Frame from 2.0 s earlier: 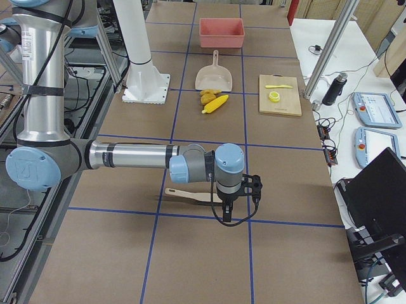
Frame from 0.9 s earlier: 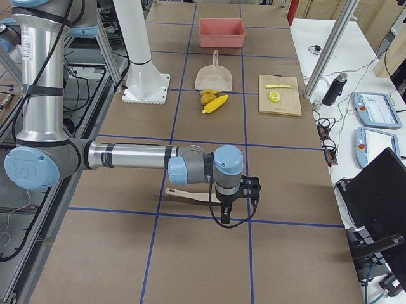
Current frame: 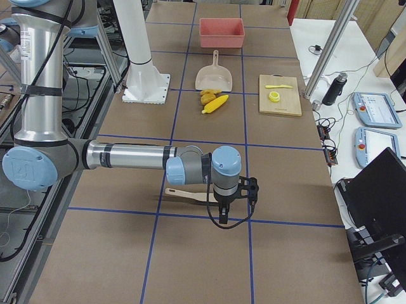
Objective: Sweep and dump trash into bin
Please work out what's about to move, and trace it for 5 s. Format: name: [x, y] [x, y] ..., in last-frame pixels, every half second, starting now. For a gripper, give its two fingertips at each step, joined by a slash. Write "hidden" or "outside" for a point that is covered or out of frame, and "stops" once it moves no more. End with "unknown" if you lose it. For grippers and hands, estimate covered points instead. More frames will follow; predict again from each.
beige hand brush: [199, 197] [199, 197] [199, 197] [199, 197] [199, 197] [199, 197] [199, 197] [199, 197] [199, 195] [199, 183] [200, 157]
robot's left gripper: outside/[219, 1] [230, 3]/[226, 7] [240, 23]/[231, 27] [237, 40]/[225, 41] [233, 42]/[220, 43] [231, 44]/[217, 45] [230, 49]/[216, 50] [226, 60]/[213, 61] [223, 64]/[210, 64] [220, 67]/[207, 67] [218, 70]/[205, 70]
robot's right gripper: [225, 198]/[224, 220] [216, 202]/[213, 225] [210, 200]/[205, 222] [197, 189]/[192, 209] [185, 187]/[180, 206] [179, 190]/[176, 209] [179, 187]/[177, 206] [177, 186]/[175, 203] [175, 191]/[174, 201] [176, 180]/[175, 185] [177, 149]/[177, 153]

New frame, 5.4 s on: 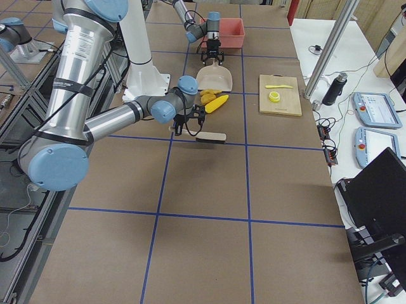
beige hand brush: [200, 135] [201, 121] [202, 109] [203, 106] [204, 103] [205, 99] [202, 89] [202, 86] [203, 82] [205, 76] [207, 71]
yellow corn cob: [216, 104] [216, 103] [216, 102] [217, 101] [219, 100] [219, 99] [219, 94] [219, 92] [218, 91] [219, 95] [219, 99]
tan ginger root: [210, 92] [211, 92] [211, 92] [211, 90] [212, 89] [212, 87] [212, 82] stops
yellow-brown potato: [207, 99] [207, 99] [207, 99] [206, 96] [206, 94] [205, 92] [202, 91] [201, 89] [199, 87] [200, 85] [200, 82]
robot's right gripper: [177, 130]/[177, 135] [180, 109]/[179, 112] [181, 105]/[180, 109] [183, 106]/[183, 109] [184, 105]/[184, 108] [184, 94]/[183, 97] [182, 85]/[181, 88] [182, 83]/[181, 86] [183, 77]/[182, 81] [184, 71]/[183, 74] [186, 63]/[185, 66]

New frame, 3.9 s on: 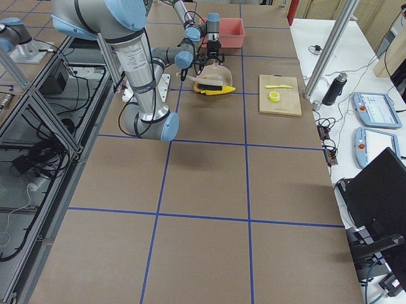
beige hand brush: [202, 82] [204, 77] [207, 72] [209, 67] [212, 84] [215, 101] [217, 111] [215, 105] [213, 99] [211, 94] [210, 88]
yellow corn cob: [218, 91] [219, 95] [219, 99] [219, 103] [220, 104] [221, 105] [221, 104] [220, 99] [219, 94] [219, 91] [219, 90]
robot's right gripper: [183, 78]/[182, 81] [183, 72]/[183, 75] [186, 64]/[185, 67] [190, 59]/[188, 63] [198, 79]/[197, 82] [198, 104]/[198, 107] [196, 111]/[196, 114] [192, 105]/[192, 108] [190, 99]/[191, 102] [190, 94]/[191, 97] [190, 90]/[190, 93]

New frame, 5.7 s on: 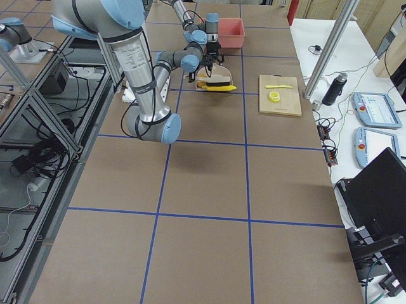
beige hand brush: [210, 80] [209, 78] [208, 75] [209, 70] [211, 65] [212, 68] [225, 89] [229, 118] [230, 149] [228, 169] [222, 181]
robot's right gripper: [190, 80]/[190, 83] [188, 75]/[188, 79] [188, 73]/[188, 76] [189, 68]/[190, 71] [191, 62]/[191, 66] [191, 65]/[191, 68] [202, 87]/[202, 90] [212, 118]/[212, 121] [208, 151]/[208, 155] [203, 169]/[202, 174] [196, 176]/[196, 181]

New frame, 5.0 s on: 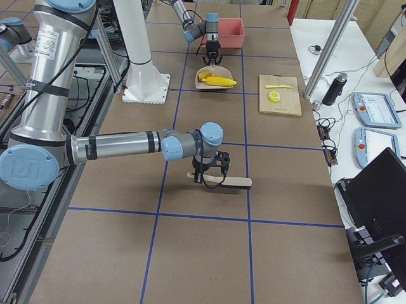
beige hand brush: [222, 181] [214, 188] [211, 190] [210, 192] [208, 193] stops
beige dustpan: [214, 74] [214, 69] [217, 53] [221, 36] [224, 21] [222, 13] [222, 7] [225, 5] [227, 4] [229, 3] [231, 3]
yellow corn cob: [219, 81] [220, 75] [223, 58] [225, 40] [227, 24] [225, 16] [224, 10] [228, 10] [230, 10] hidden hidden
tan ginger root: [215, 77] [214, 71] [216, 55] [218, 37] [220, 22] [219, 13] [219, 6] [223, 4] [226, 3] hidden hidden
yellow-brown potato: [204, 75] [204, 70] [207, 54] [211, 38] [214, 23] [212, 14] [212, 8] [216, 7] [221, 10] [225, 20] [230, 31]
robot's left gripper: [211, 74]/[211, 74] [211, 69]/[211, 69] [214, 52]/[214, 52] [220, 34]/[219, 34] [213, 19]/[213, 19] [210, 9]/[209, 9] [213, 4]/[213, 4] outside/[219, 0] outside outside outside
robot's right gripper: [196, 176]/[196, 182] [188, 183]/[187, 188] [186, 185]/[185, 190] [184, 187]/[183, 192] [183, 188]/[183, 193] [184, 186]/[183, 196] [192, 174]/[190, 193] [200, 185]/[196, 205] [208, 187]/[206, 209] [210, 191]/[208, 211] [212, 189]/[212, 209]

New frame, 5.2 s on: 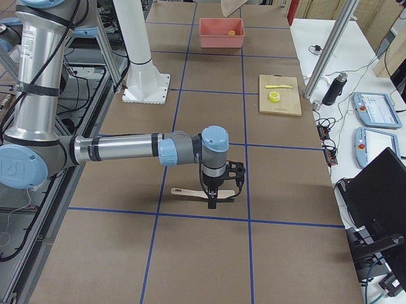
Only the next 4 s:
beige dustpan: [232, 3] [232, 8] [229, 21] [223, 38] [217, 55] [217, 67] [218, 70] [219, 72] [219, 74]
robot's left gripper: outside outside [225, 15]/[225, 15] [223, 32]/[223, 32] [215, 53]/[215, 53] [215, 65]/[215, 65] [218, 69]/[218, 69] stops
robot's right gripper: [213, 188]/[212, 208] [215, 185]/[215, 205] [223, 175]/[223, 194] [231, 172]/[232, 190] [235, 170]/[237, 188] stops

